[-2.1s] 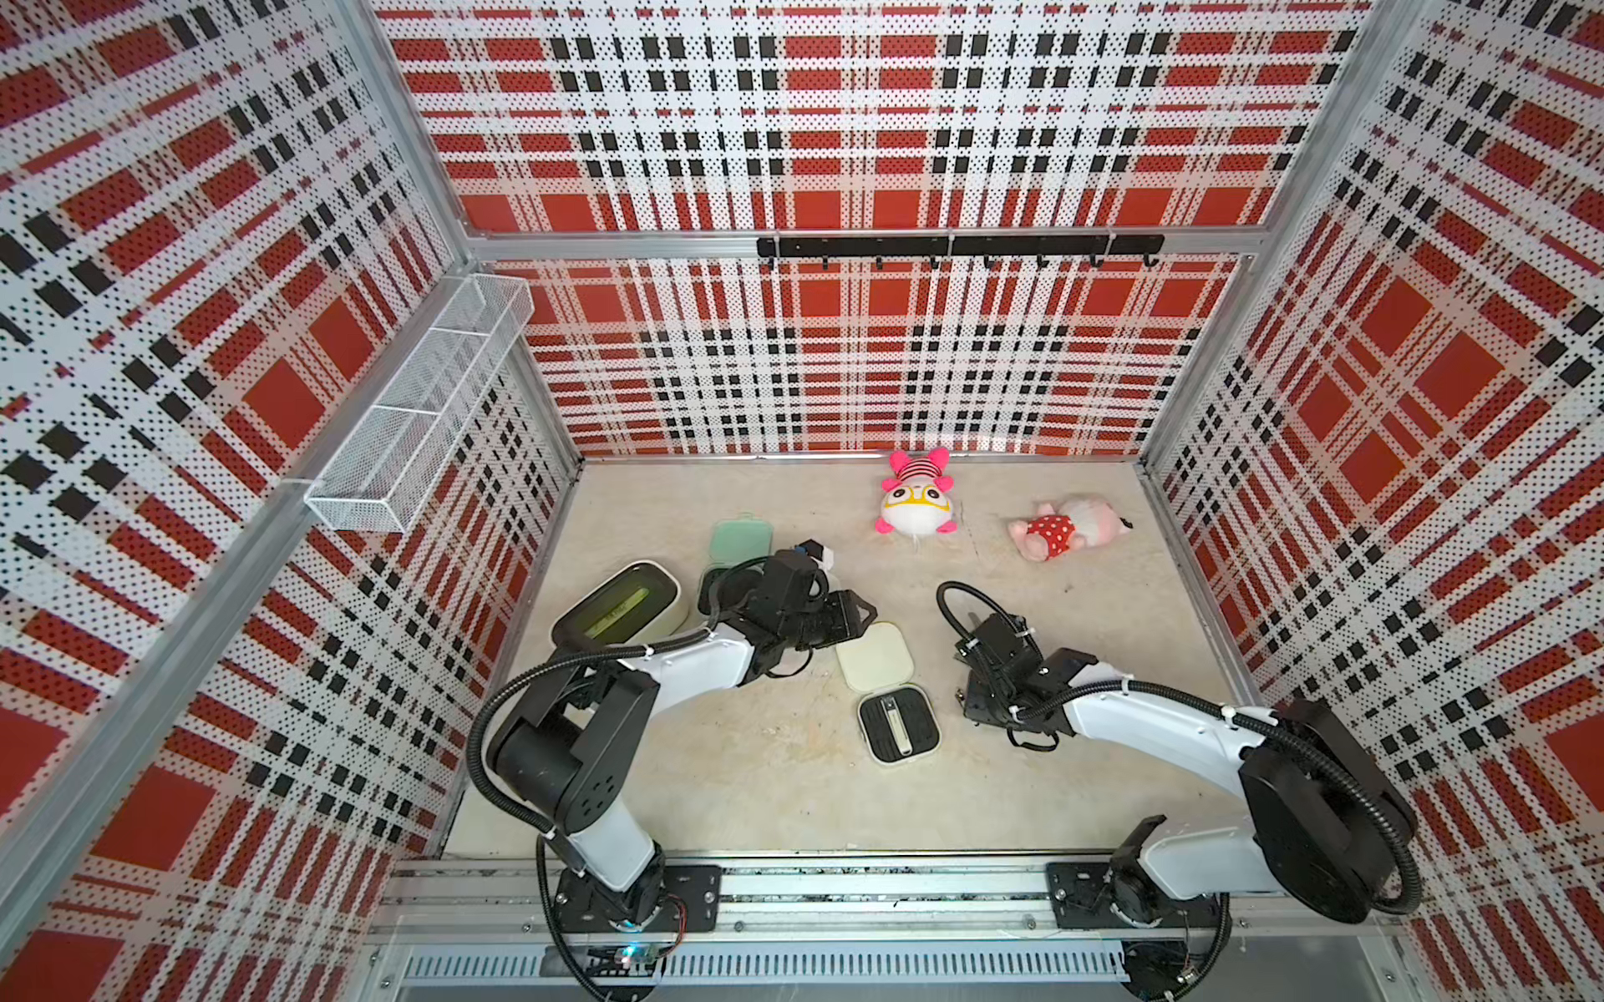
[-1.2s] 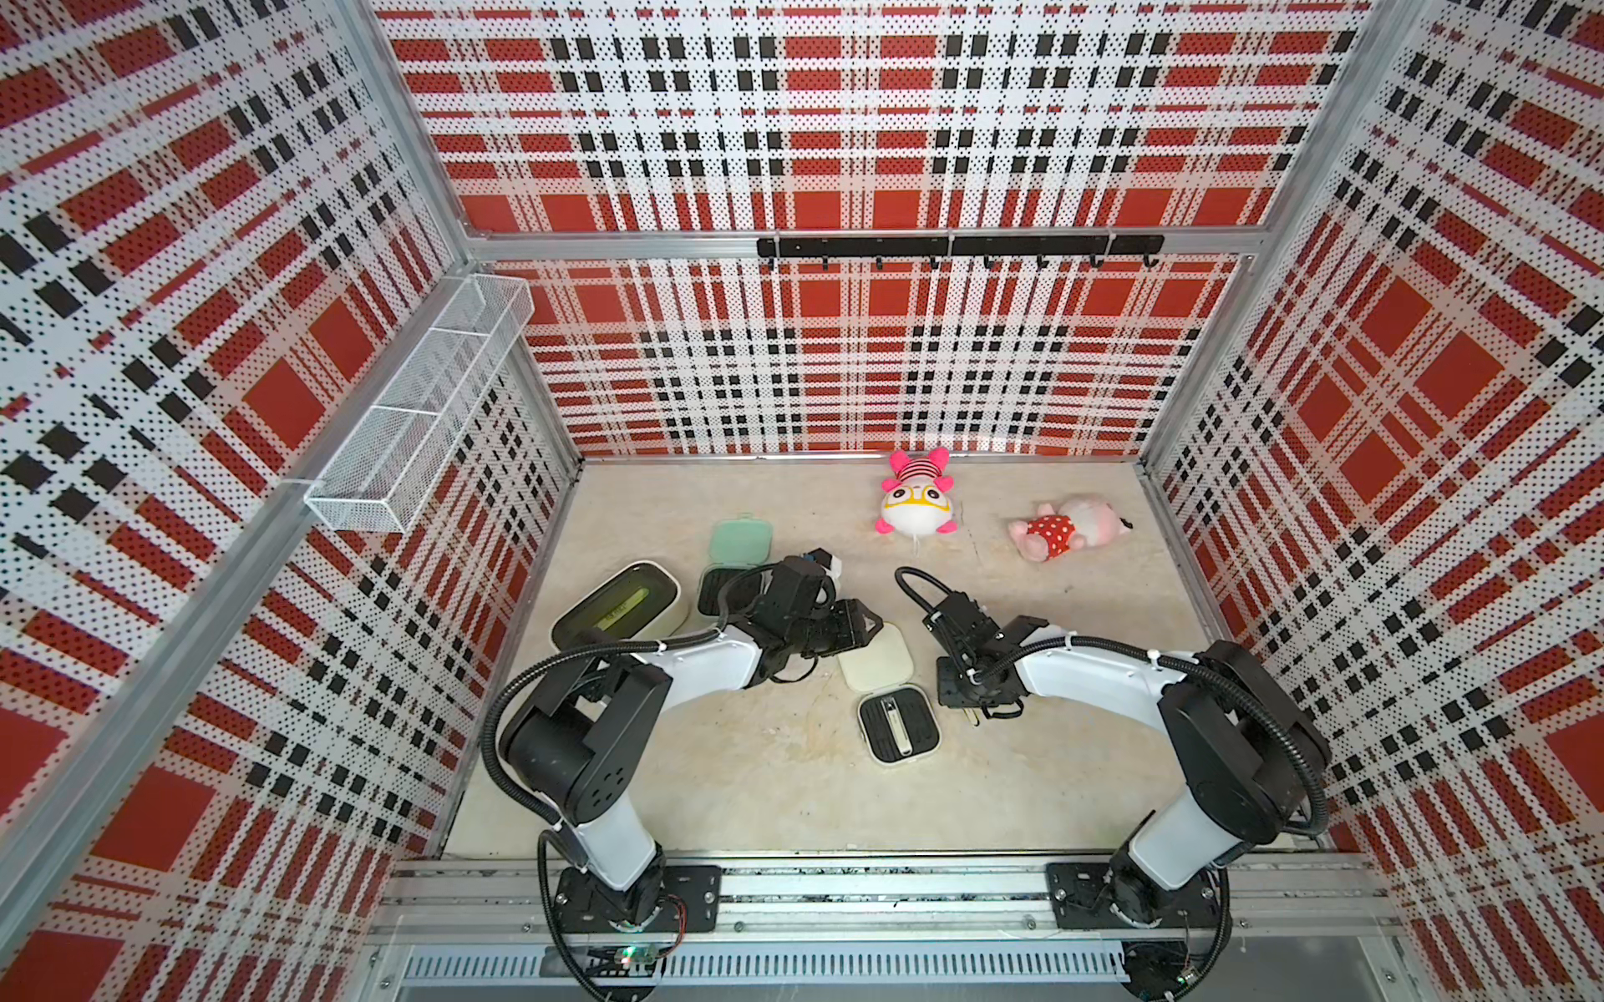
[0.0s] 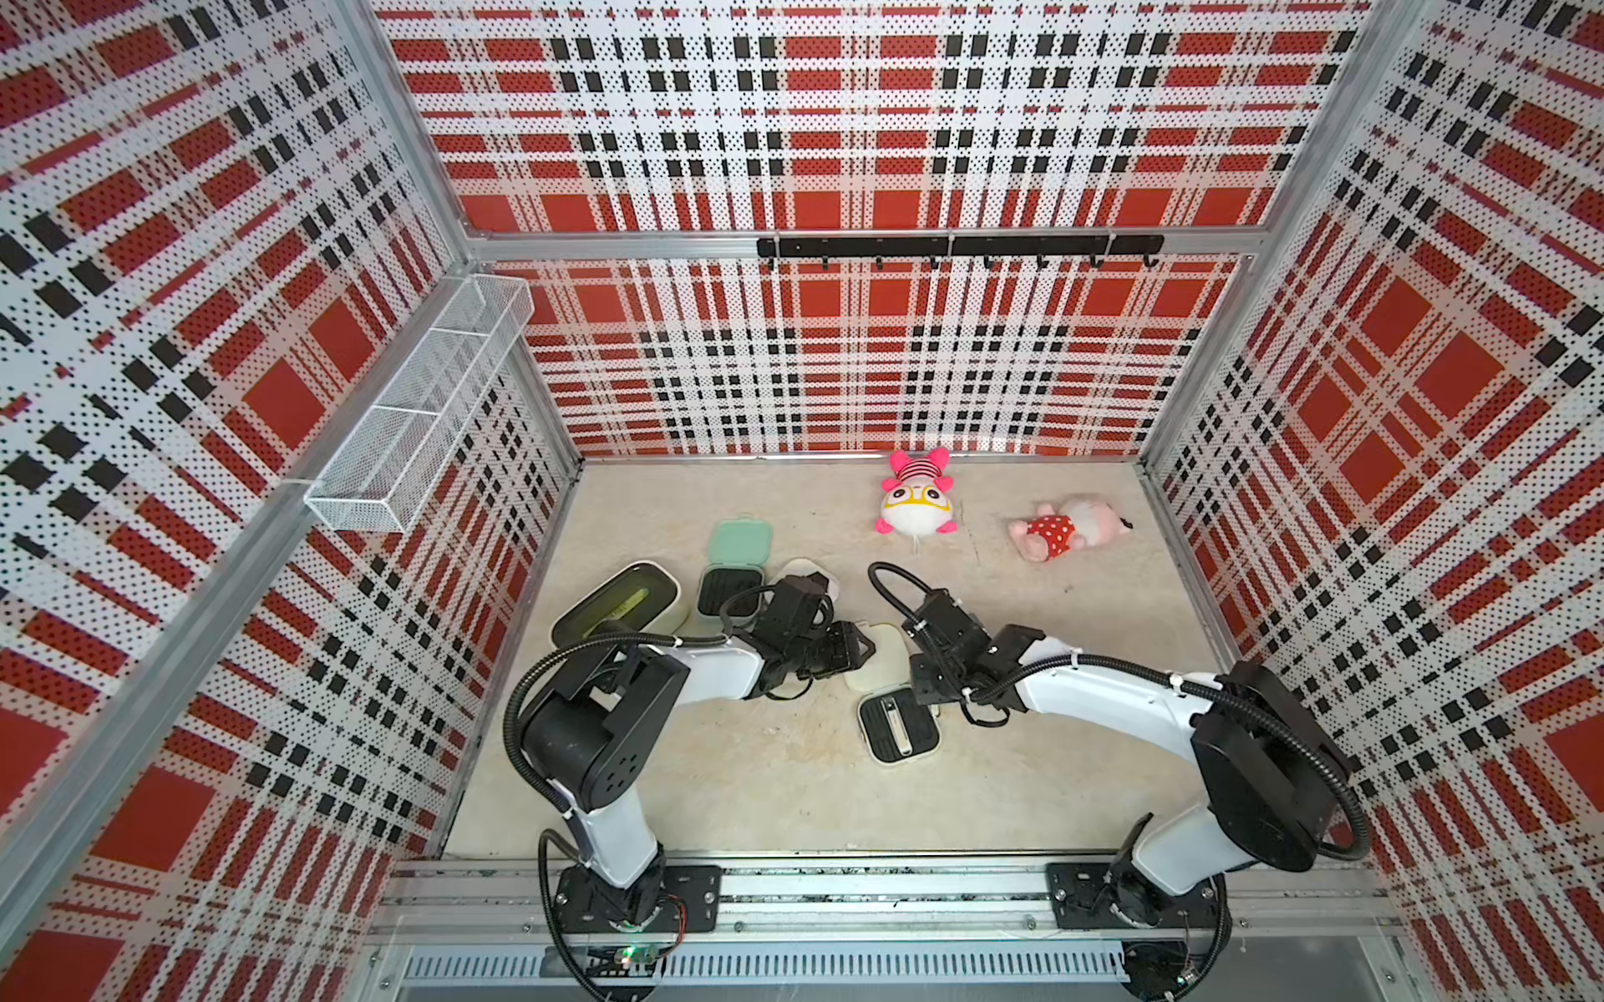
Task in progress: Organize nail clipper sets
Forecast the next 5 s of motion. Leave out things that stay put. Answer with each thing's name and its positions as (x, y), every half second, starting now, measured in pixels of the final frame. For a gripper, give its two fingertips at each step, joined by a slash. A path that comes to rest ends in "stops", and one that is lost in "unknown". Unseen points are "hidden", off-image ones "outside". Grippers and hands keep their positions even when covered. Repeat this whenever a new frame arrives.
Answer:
right gripper: (927, 701)/(937, 701) (910, 715)/(920, 715) (902, 722)/(912, 722) stops

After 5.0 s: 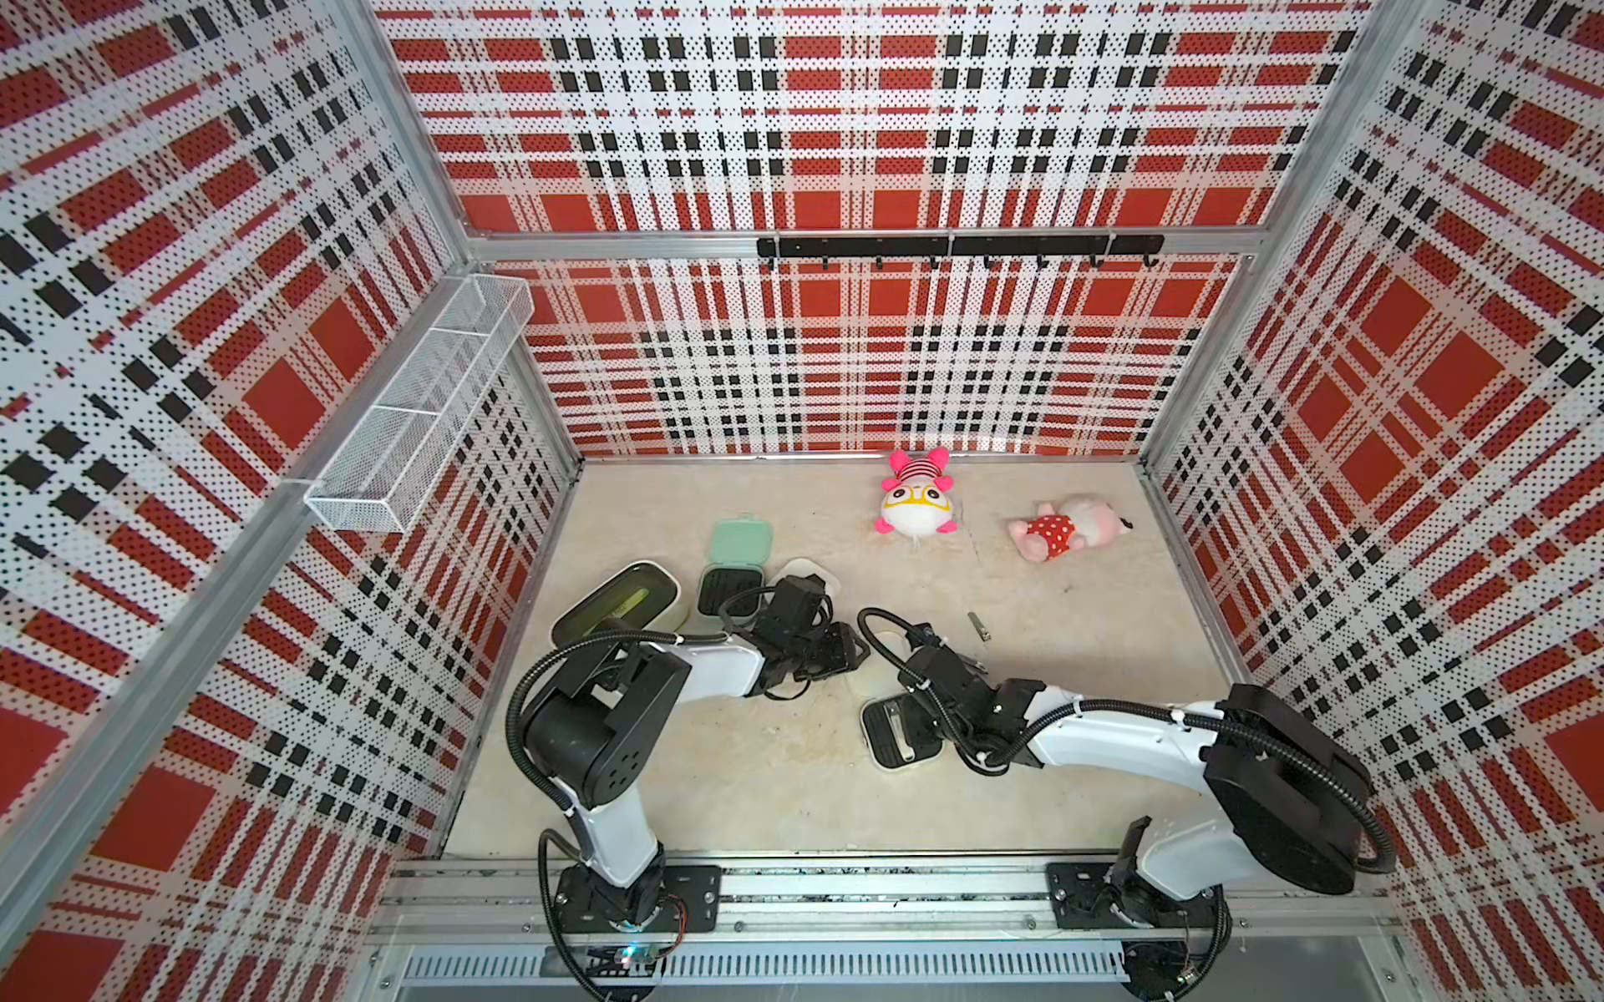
left gripper: (872, 649)/(865, 659) (872, 649)/(865, 659) (871, 640)/(865, 651) (870, 628)/(865, 640) (836, 617)/(831, 632) (786, 607)/(781, 625) (772, 612)/(765, 630) (783, 625)/(769, 644) (776, 648)/(754, 664) (770, 649)/(747, 664) (765, 656)/(746, 669)

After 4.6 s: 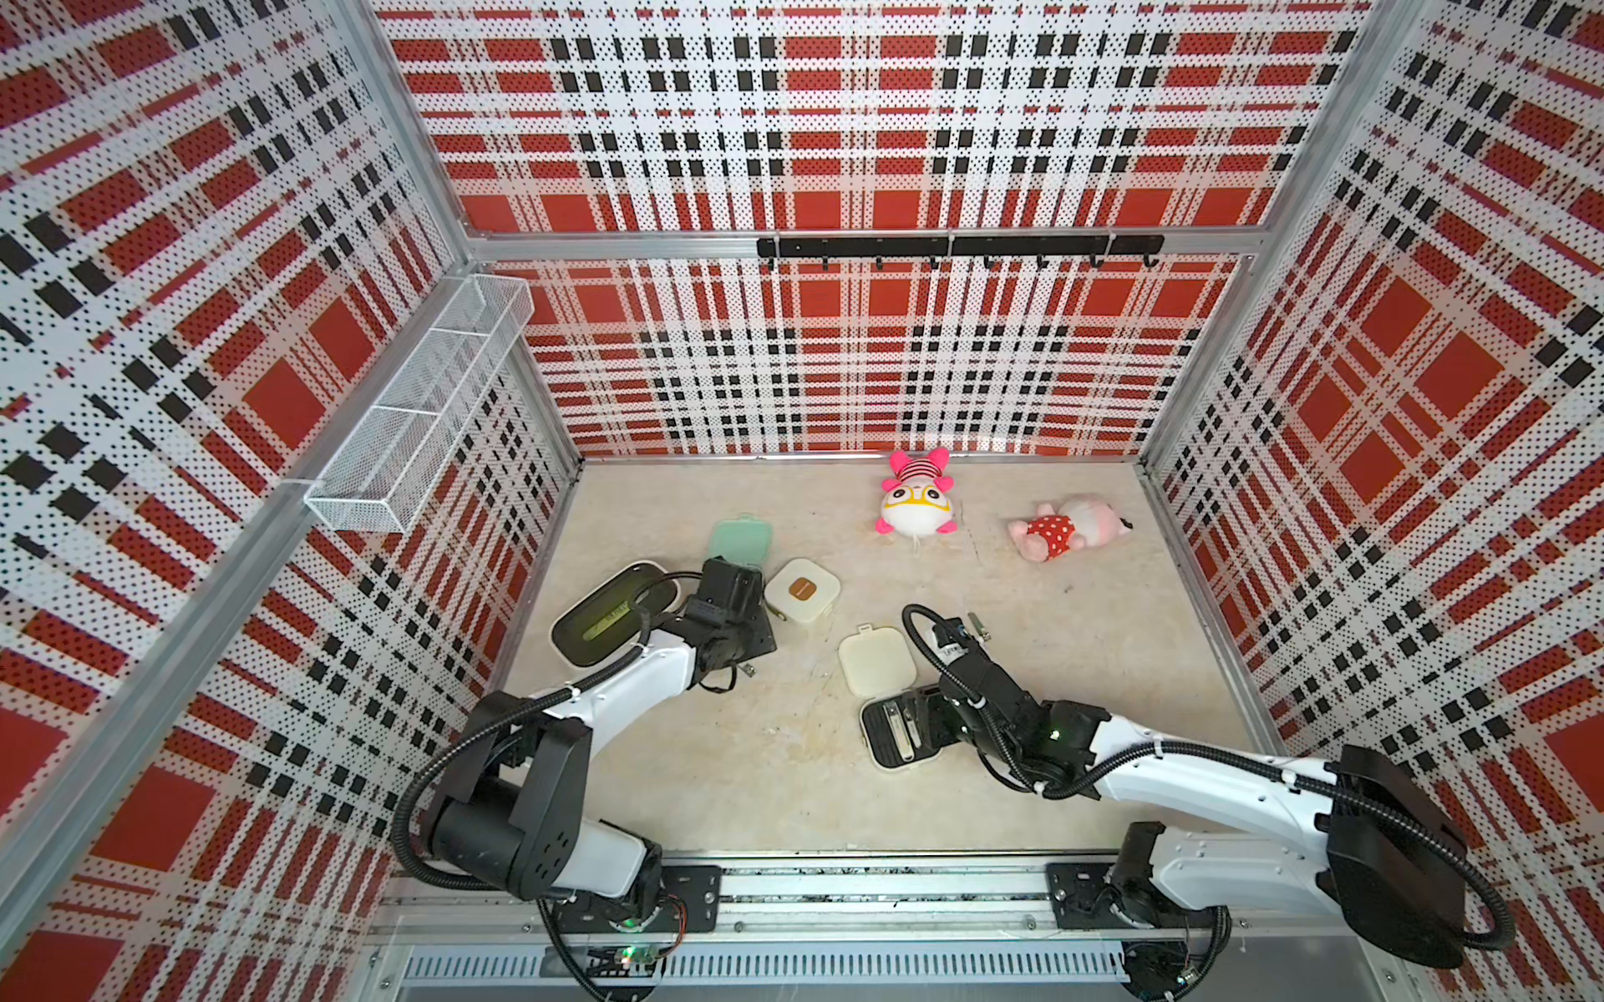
small silver nail clipper: (747, 666) hidden hidden hidden hidden hidden hidden hidden hidden hidden (962, 719)
left gripper: (769, 649)/(747, 664) (764, 657)/(745, 669) (761, 665)/(746, 674) (760, 668)/(751, 674) (765, 671)/(758, 676) (783, 664)/(775, 669) (803, 656)/(795, 661) (915, 672)/(908, 677) (964, 719)/(955, 725) (968, 721)/(955, 732) (941, 670)/(927, 684)
right gripper: (920, 729)/(927, 734) (917, 732)/(925, 737) (915, 734)/(922, 739) (915, 734)/(922, 739) (919, 730)/(926, 735) (927, 721)/(935, 729) (936, 711)/(945, 723) (996, 701)/(1004, 715) (1033, 721)/(1041, 738) (1032, 728)/(1040, 746) (1007, 728)/(1017, 745)

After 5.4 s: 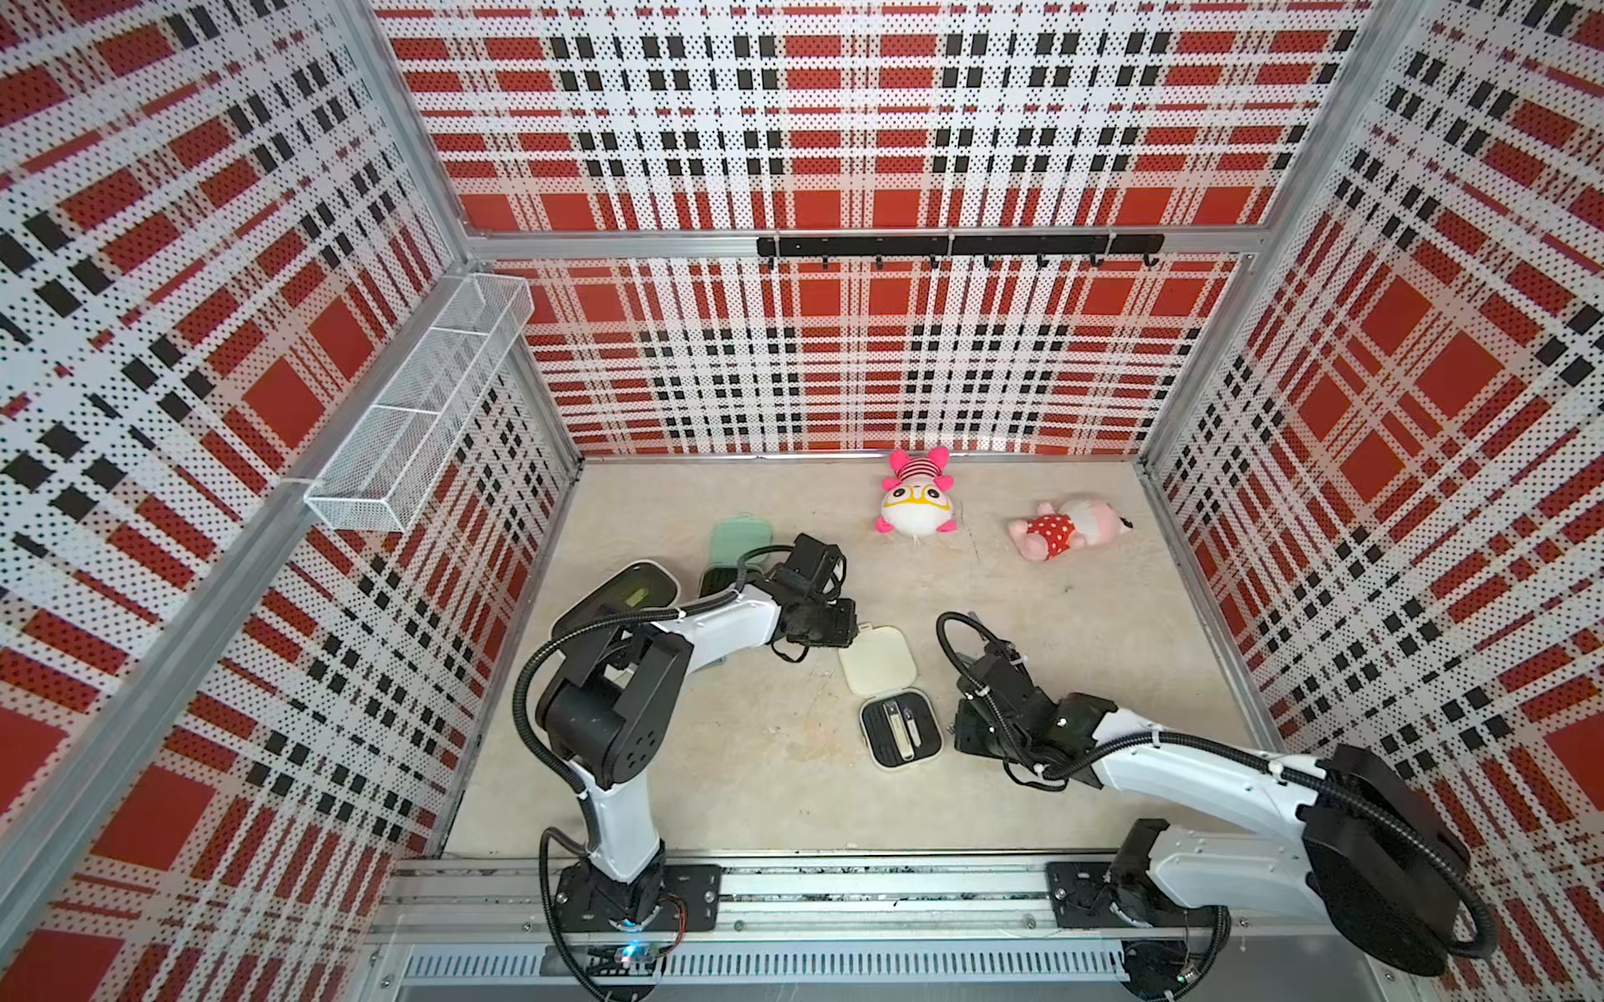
right gripper: (955, 734)/(965, 749) (952, 734)/(962, 749) (947, 731)/(958, 745) (942, 728)/(954, 741) (937, 707)/(954, 716) (938, 691)/(958, 697) (940, 693)/(960, 696) (942, 698)/(960, 699) (944, 699)/(956, 699) (941, 695)/(951, 695) (914, 708)/(924, 708)

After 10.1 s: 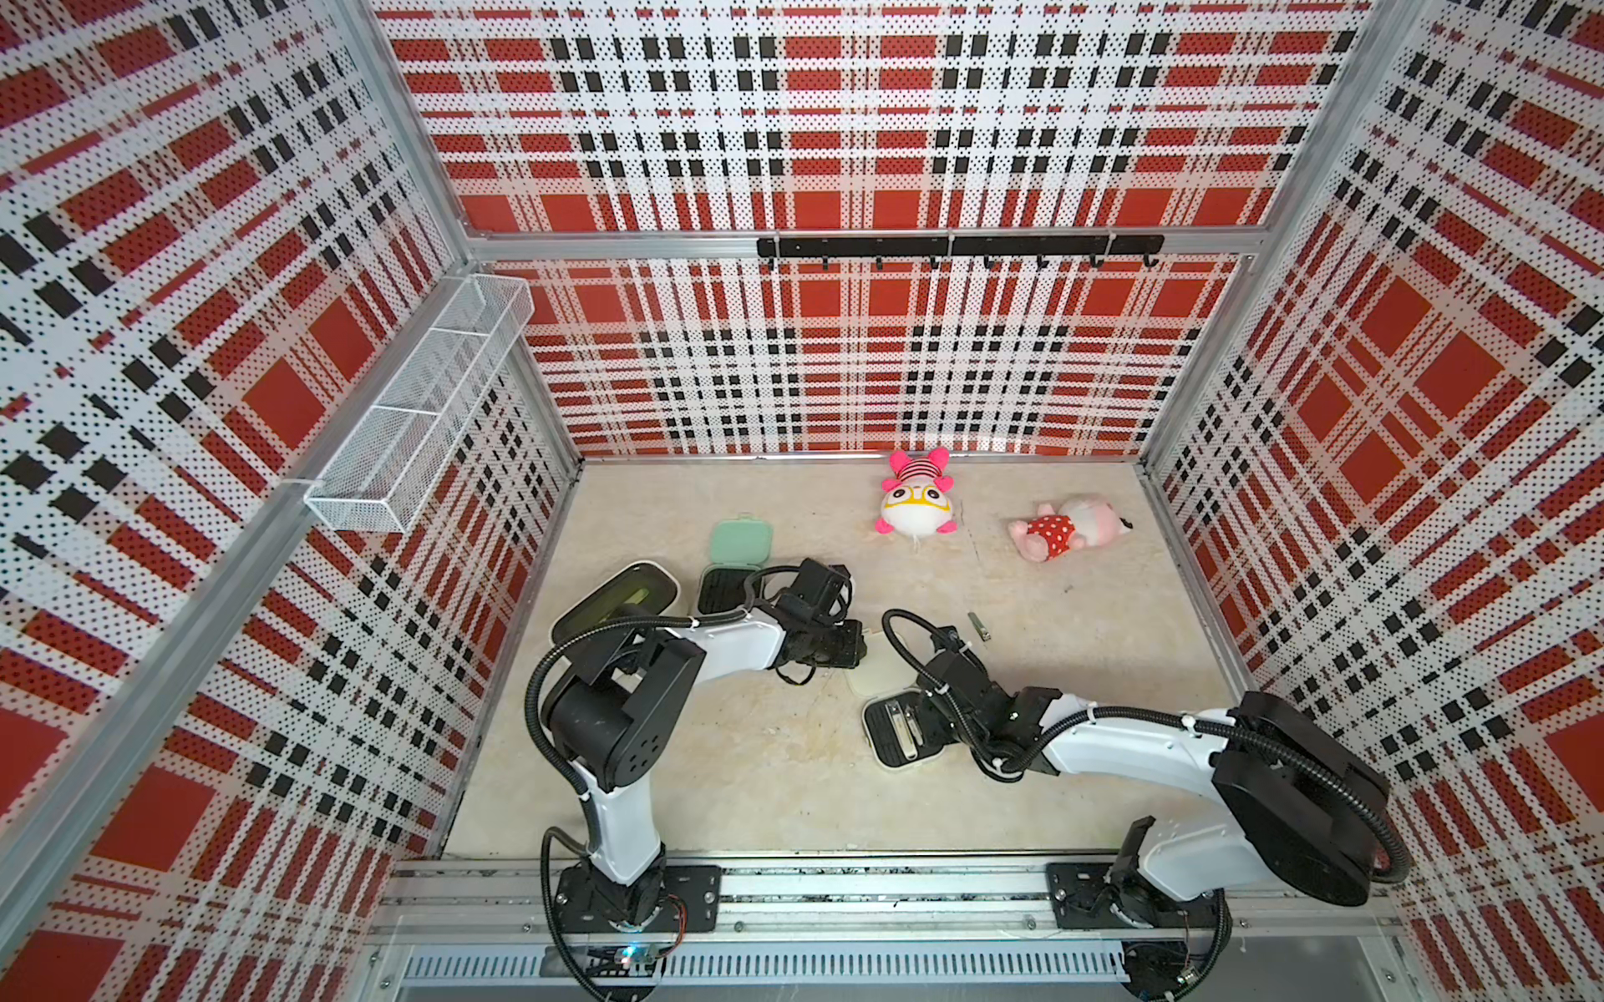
silver nail clipper: (915, 726) (915, 726) hidden hidden (910, 726) (907, 724) (907, 724) (909, 722) (907, 718) (906, 709) (912, 691)
right gripper: (920, 731)/(930, 731) (922, 731)/(932, 731) (919, 735)/(929, 735) (917, 736)/(927, 736) (919, 735)/(929, 735) (920, 734)/(930, 734) (924, 734)/(934, 736) (935, 758)/(943, 767) (934, 767)/(941, 780) (931, 757)/(939, 769) (925, 739)/(932, 751)

